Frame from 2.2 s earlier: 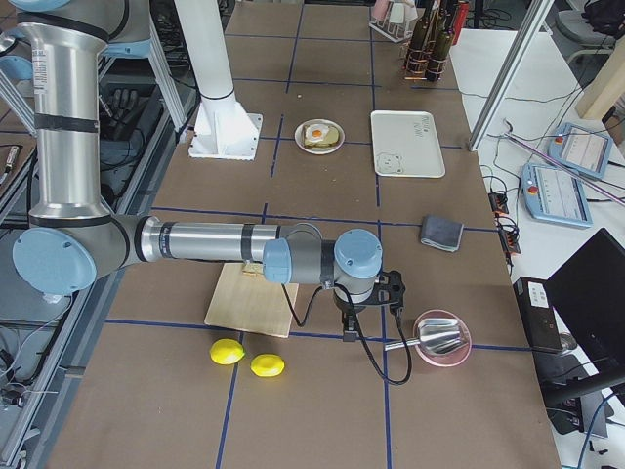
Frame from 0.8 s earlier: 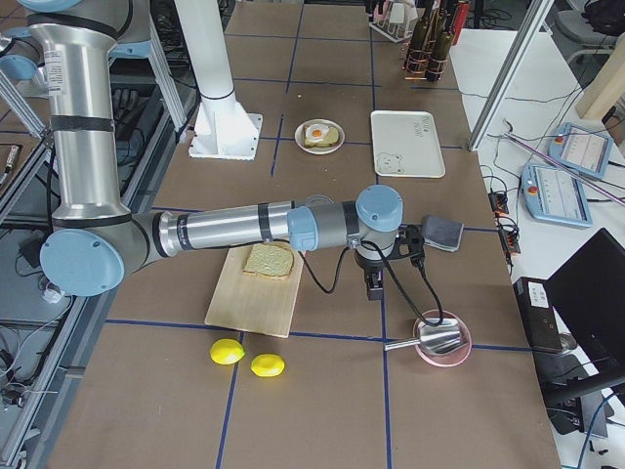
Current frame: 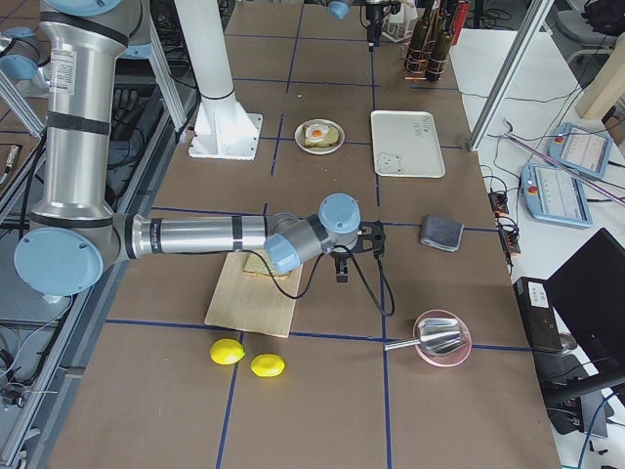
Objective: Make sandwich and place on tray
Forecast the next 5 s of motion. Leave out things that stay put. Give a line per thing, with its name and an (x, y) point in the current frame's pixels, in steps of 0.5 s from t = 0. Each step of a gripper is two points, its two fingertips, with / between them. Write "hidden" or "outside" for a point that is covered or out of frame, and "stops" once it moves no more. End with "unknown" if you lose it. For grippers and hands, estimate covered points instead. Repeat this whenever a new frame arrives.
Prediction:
robot's left gripper: (375, 48)/(370, 53) (369, 56)/(366, 60) stops
robot's right gripper: (341, 244)/(341, 274) (305, 247)/(302, 276) (279, 249)/(274, 276) (271, 258)/(266, 283) (267, 261)/(263, 283) (266, 266)/(263, 280) (265, 269)/(262, 282) (264, 272)/(263, 278) (265, 270)/(265, 271) (270, 257)/(270, 258) (293, 221)/(293, 222)

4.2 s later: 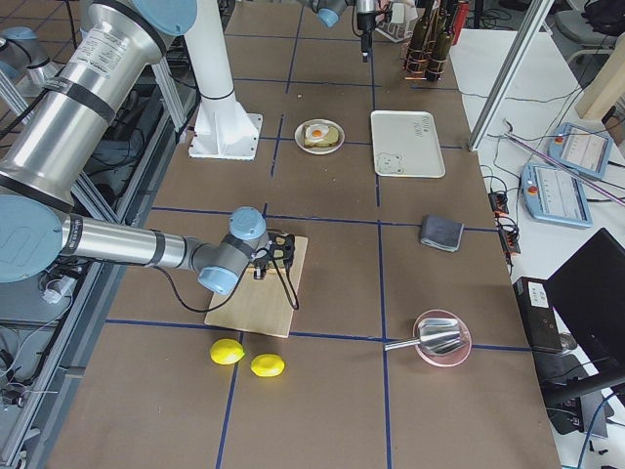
bread slice: (268, 257) hidden hidden hidden (326, 131) (323, 131) (322, 133) (321, 134) (321, 134) (321, 134) hidden
robot's left gripper: (367, 58)/(364, 63) (367, 58)/(364, 63) (367, 59)/(364, 63) (367, 59)/(364, 64) (367, 59)/(365, 64) (367, 59)/(365, 64) (367, 59)/(364, 64) (366, 60)/(364, 65) (362, 67)/(360, 72) (343, 90)/(343, 97) (327, 108)/(326, 114)
robot's right gripper: (266, 266)/(266, 268) (275, 250)/(275, 251) (306, 202)/(306, 204) (332, 151)/(332, 153) (323, 129)/(323, 130) (320, 131)/(320, 132) (316, 135)/(316, 136) (319, 130)/(318, 142) (336, 126)/(333, 147) (348, 141)/(346, 161) (351, 160)/(353, 180)

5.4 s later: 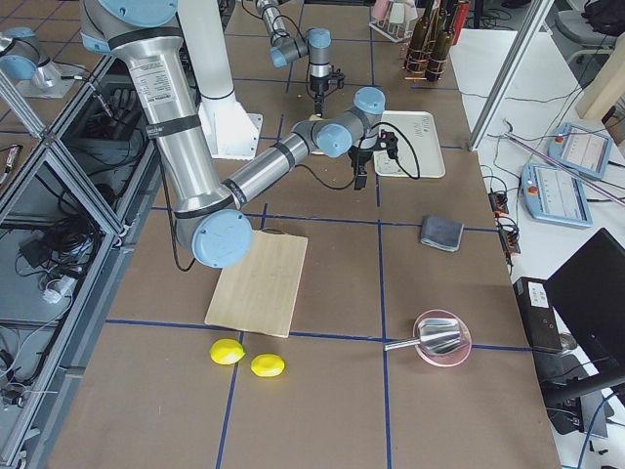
bread slice: hidden hidden hidden hidden hidden (338, 121) (365, 123) (381, 127) (397, 132) (411, 136) (412, 137)
white plate with fried egg on toast: (319, 137) (319, 137) (319, 137) (322, 133) (324, 130) (334, 128) (359, 131) (376, 135) (392, 139) (406, 143) (407, 144)
robot's left gripper: (318, 116)/(318, 121) (315, 121)/(314, 124) (315, 123)/(314, 126) (316, 123)/(315, 124) (322, 117)/(322, 117) (325, 115)/(325, 115) (350, 118)/(350, 118) (382, 118)/(383, 118) (391, 125)/(392, 125) (385, 130)/(389, 130) (385, 114)/(398, 115)
robot's right gripper: (353, 167)/(356, 188) (353, 169)/(357, 190) (354, 169)/(357, 190) (353, 170)/(356, 192) (347, 189)/(352, 211) (343, 211)/(349, 234) (341, 247)/(348, 273) (342, 281)/(349, 312) stops

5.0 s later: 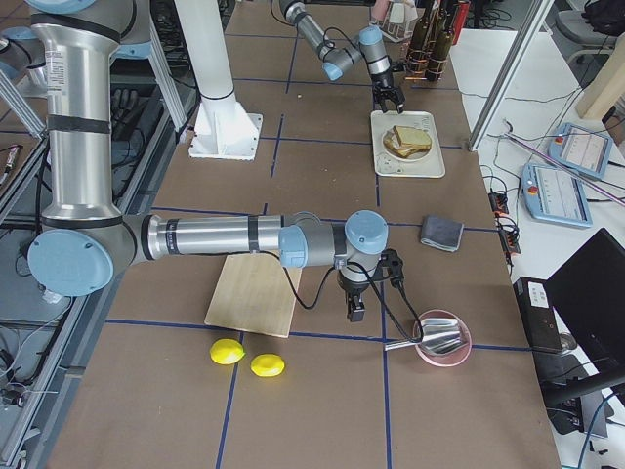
robot's left gripper: (385, 114)/(398, 115) (384, 80)/(392, 84) (385, 46)/(384, 55) (384, 28)/(379, 39) (384, 22)/(380, 33) (381, 4)/(375, 15) outside/(365, 0) outside stops
robot's right gripper: (344, 283)/(351, 315) (344, 284)/(351, 316) (346, 285)/(352, 316) (348, 283)/(355, 315) (349, 283)/(356, 315) (350, 283)/(357, 315) (350, 283)/(356, 315) (350, 281)/(355, 314) (350, 281)/(355, 314) (349, 287)/(353, 320) (349, 295)/(349, 330)

